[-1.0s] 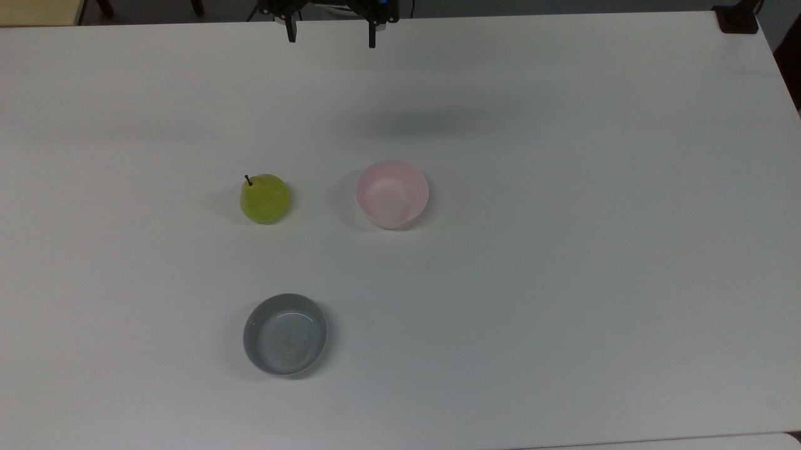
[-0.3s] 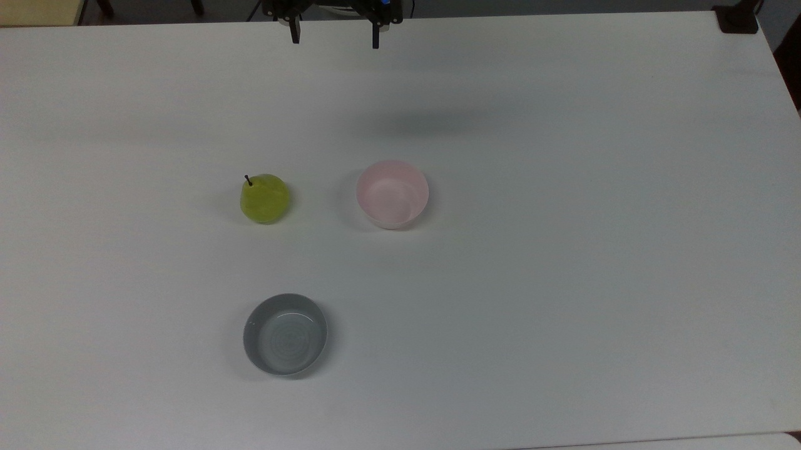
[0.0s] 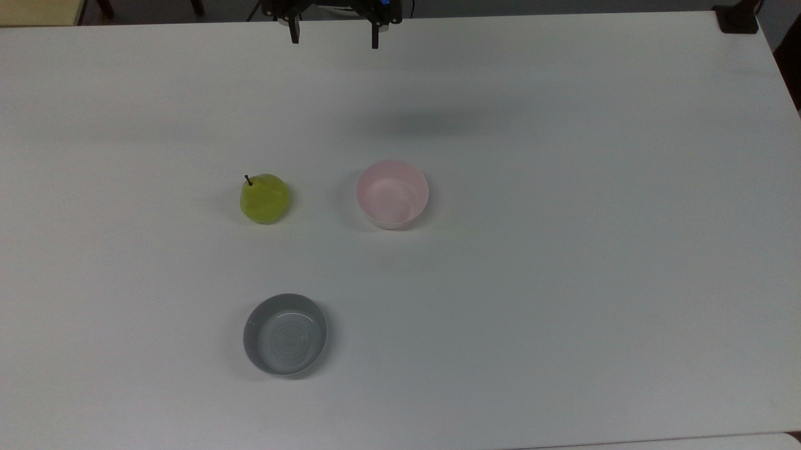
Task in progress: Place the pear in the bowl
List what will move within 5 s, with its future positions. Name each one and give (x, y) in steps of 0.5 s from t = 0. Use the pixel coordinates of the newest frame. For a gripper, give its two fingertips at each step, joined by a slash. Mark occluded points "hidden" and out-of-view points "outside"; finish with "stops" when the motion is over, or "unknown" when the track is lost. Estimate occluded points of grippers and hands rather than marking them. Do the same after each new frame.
green pear: (265, 199) (265, 199) (265, 199) (265, 199) (265, 199) (265, 201) (286, 195) (325, 181) (383, 175) (393, 176) (393, 188)
gripper: (298, 40)/(369, 45) (258, 62)/(328, 64) (213, 128)/(277, 126) (227, 178)/(285, 176) (243, 194)/(284, 192) (249, 197)/(278, 195) (253, 190)/(284, 188) (304, 173)/(337, 171) (368, 168)/(399, 165) (379, 173)/(409, 169) (380, 186)/(410, 182)

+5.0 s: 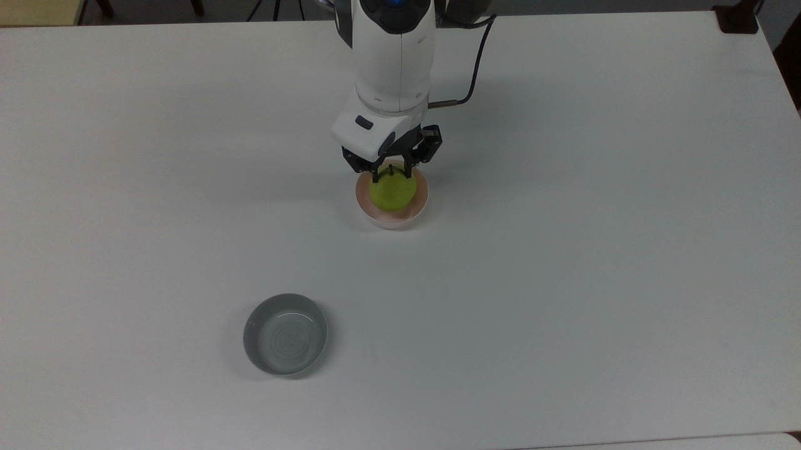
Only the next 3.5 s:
gripper: (380, 186)/(410, 182) (377, 191)/(405, 187) (371, 192)/(413, 186) (367, 170)/(425, 163) (323, 91)/(389, 89) (282, 44)/(352, 46) stops

